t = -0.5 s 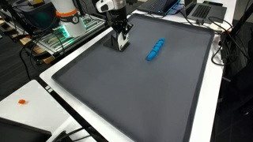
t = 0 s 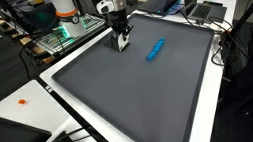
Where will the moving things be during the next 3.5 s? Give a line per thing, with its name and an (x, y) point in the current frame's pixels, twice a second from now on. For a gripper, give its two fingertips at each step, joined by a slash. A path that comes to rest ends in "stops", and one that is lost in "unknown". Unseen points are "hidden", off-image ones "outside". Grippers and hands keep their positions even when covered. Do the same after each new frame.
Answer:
gripper: (124, 40)/(125, 40) (125, 40)/(125, 40) (121, 40)/(126, 41) (115, 38)/(127, 40) (113, 29)/(129, 30) (120, 15)/(139, 12) (133, 5)/outside (145, 6)/outside

